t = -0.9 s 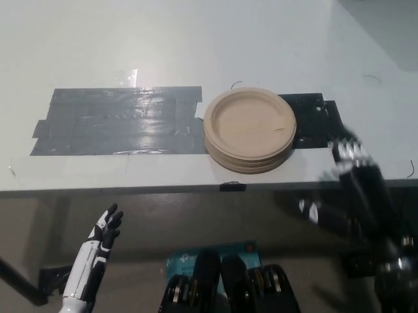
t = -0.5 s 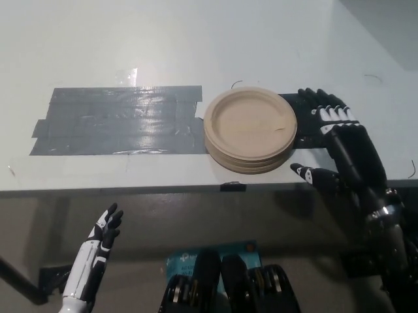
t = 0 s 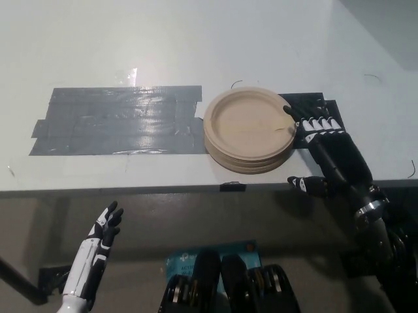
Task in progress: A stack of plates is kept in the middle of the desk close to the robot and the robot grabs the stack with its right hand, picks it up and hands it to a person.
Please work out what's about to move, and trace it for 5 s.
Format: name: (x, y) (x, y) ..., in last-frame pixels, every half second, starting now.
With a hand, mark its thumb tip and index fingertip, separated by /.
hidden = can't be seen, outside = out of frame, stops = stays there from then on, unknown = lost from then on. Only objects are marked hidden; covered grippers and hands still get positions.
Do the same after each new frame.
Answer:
stack of beige plates: (250, 130) (250, 130) (250, 130) (250, 130) (250, 130) (244, 128) (239, 113) (241, 106) (248, 102) (236, 78) (233, 90)
left robot hand: (116, 202)/(122, 210) (116, 199)/(123, 207) (118, 198)/(124, 206) (119, 198)/(126, 206) (120, 197)/(127, 204) (120, 195)/(127, 203) (120, 194)/(127, 202) (121, 188)/(127, 196) (122, 184)/(129, 192) stops
right robot hand: (288, 180)/(284, 108) (286, 175)/(279, 102) (284, 177)/(273, 108) (283, 171)/(269, 104) (277, 169)/(259, 104) (269, 166)/(249, 117) (251, 152)/(238, 119) (241, 144)/(235, 118) (240, 136)/(238, 108) (233, 117)/(233, 85) (225, 122)/(227, 93)
human hand: outside outside outside outside outside outside outside outside outside (197, 13)/(221, 32) (224, 54)/(207, 60)

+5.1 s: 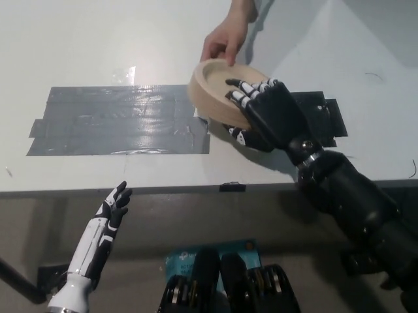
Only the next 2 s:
stack of beige plates: (233, 94) (227, 68) (215, 41) hidden hidden
left robot hand: (125, 183)/(131, 190) (124, 188)/(130, 197) (124, 188)/(131, 197) (124, 190)/(131, 198) (124, 197)/(130, 205)
right robot hand: (223, 125)/(226, 96) (216, 99)/(219, 70) (215, 125)/(209, 60) (243, 156)/(249, 76) (276, 256)/(306, 174)
human hand: (231, 65)/(203, 67) (225, 37)/(195, 39) (210, 15)/(185, 17) outside outside

